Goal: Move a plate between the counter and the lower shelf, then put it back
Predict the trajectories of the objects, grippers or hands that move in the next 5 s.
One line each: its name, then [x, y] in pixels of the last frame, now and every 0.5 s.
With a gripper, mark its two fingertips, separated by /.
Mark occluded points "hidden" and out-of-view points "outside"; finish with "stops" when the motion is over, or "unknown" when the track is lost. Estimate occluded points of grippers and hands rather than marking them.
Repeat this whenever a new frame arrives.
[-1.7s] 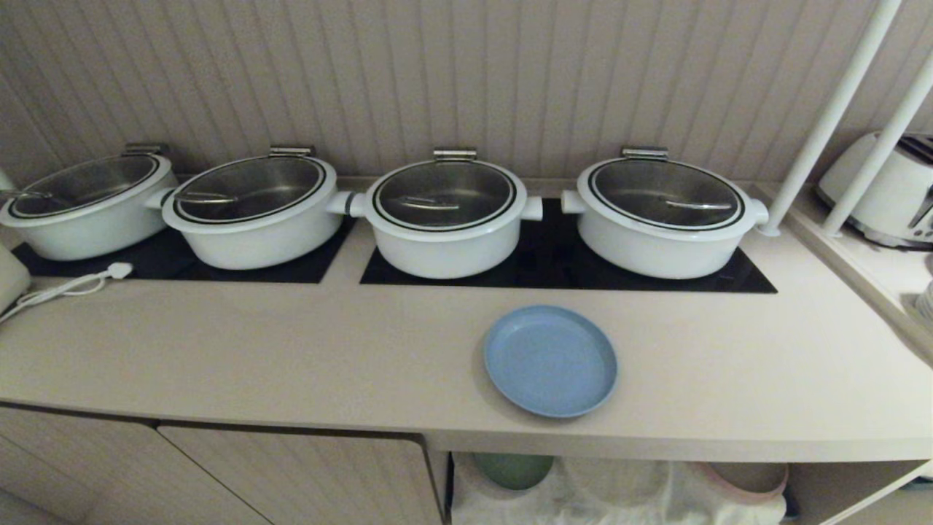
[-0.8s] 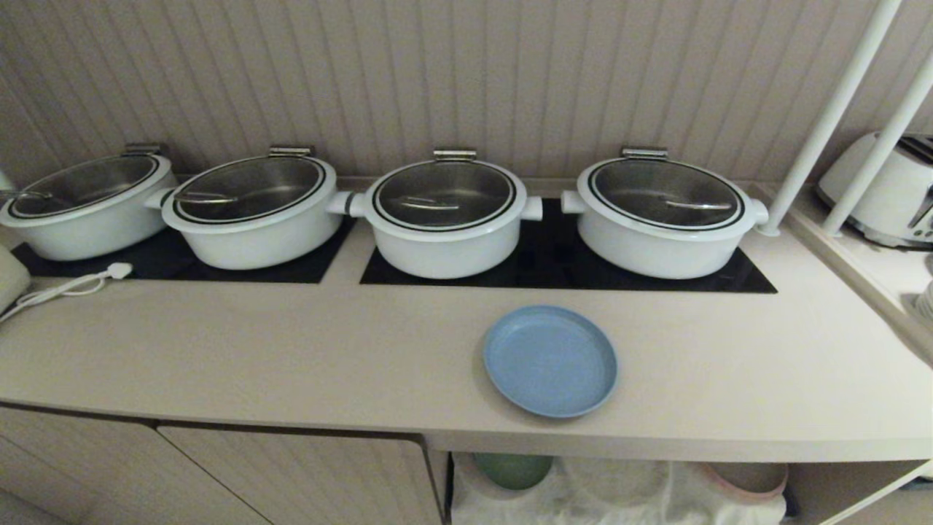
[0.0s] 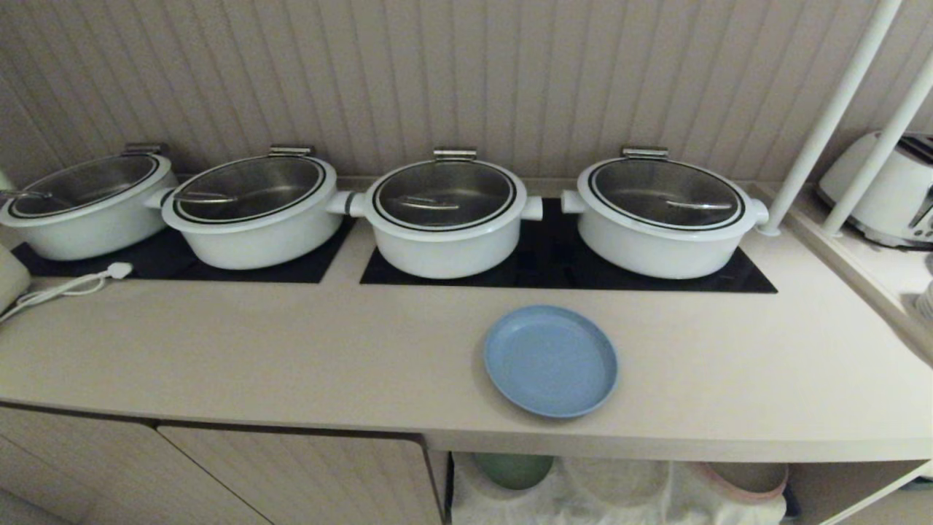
robot's right gripper: outside [847, 322]/[850, 321] [722, 317]/[725, 317] [634, 320]/[637, 320] [613, 348]/[615, 348] [608, 352]/[625, 353] [585, 340]/[634, 344] [577, 342]/[636, 349] [568, 342]/[630, 349] [568, 347]/[631, 354] [565, 351]/[629, 358]

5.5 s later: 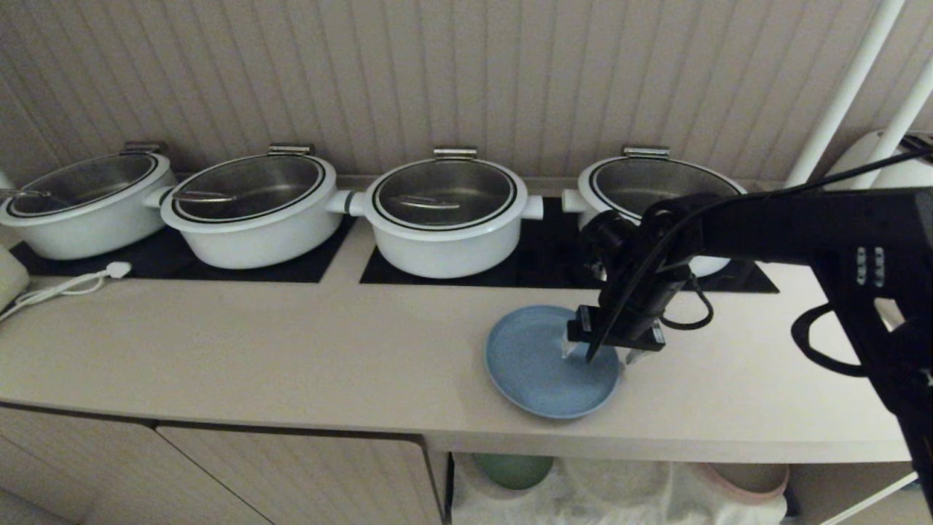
blue plate: [551, 362] [551, 362] [550, 362] [549, 362] [534, 364] [539, 371] [550, 369] [569, 374] [600, 392] [672, 431] [716, 479]
robot's right gripper: [565, 355]/[630, 361] [563, 358]/[627, 364] [561, 359]/[625, 364] [572, 360]/[616, 364] [595, 364]/[597, 365] [602, 366]/[605, 366] [616, 363]/[619, 363] [635, 363]/[637, 363] [675, 378]/[677, 378] [756, 413]/[759, 413] [813, 478]/[815, 478]

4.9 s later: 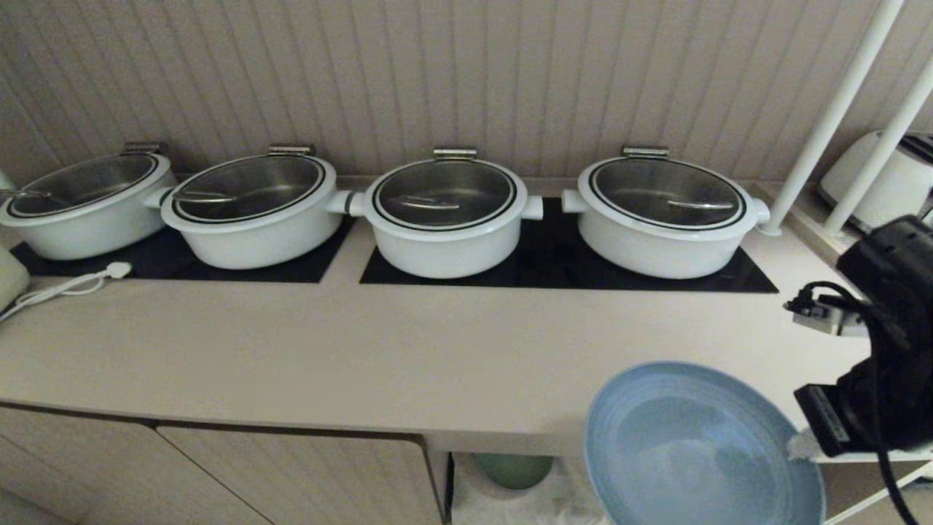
blue plate: [706, 465] [743, 513] [733, 515] [732, 515] [729, 514] stops
robot's right gripper: [797, 454]/[800, 454] outside outside outside outside outside outside outside outside outside outside

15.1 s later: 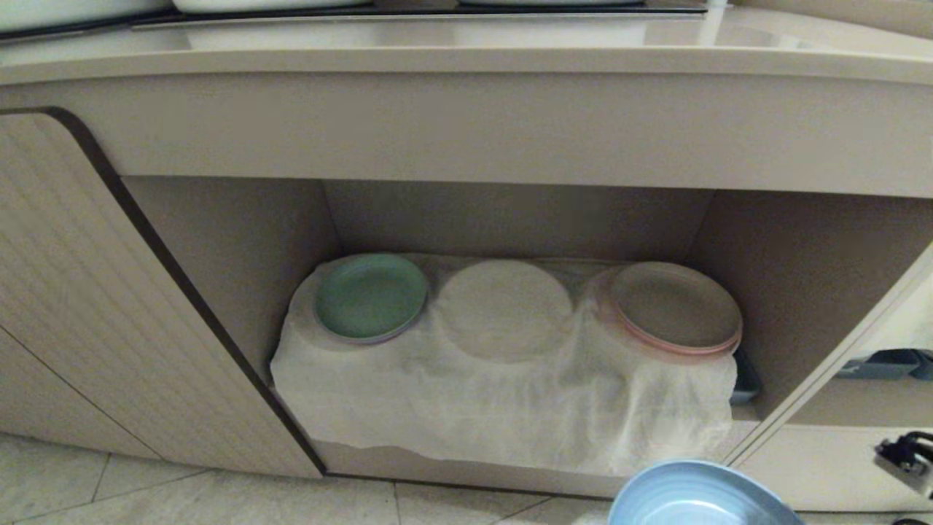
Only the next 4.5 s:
blue plate: [706, 513] [682, 492] [649, 459] [612, 430] [575, 400] [545, 373] [529, 356] [522, 344] [519, 331] [515, 321]
robot's right gripper: outside [782, 520]/[784, 520] [738, 479]/[740, 480] [682, 459]/[685, 460] [644, 438]/[647, 439] [614, 405]/[616, 406] [595, 387]/[597, 388] [580, 373]/[582, 374] [571, 360]/[573, 362] [564, 352]/[565, 354]

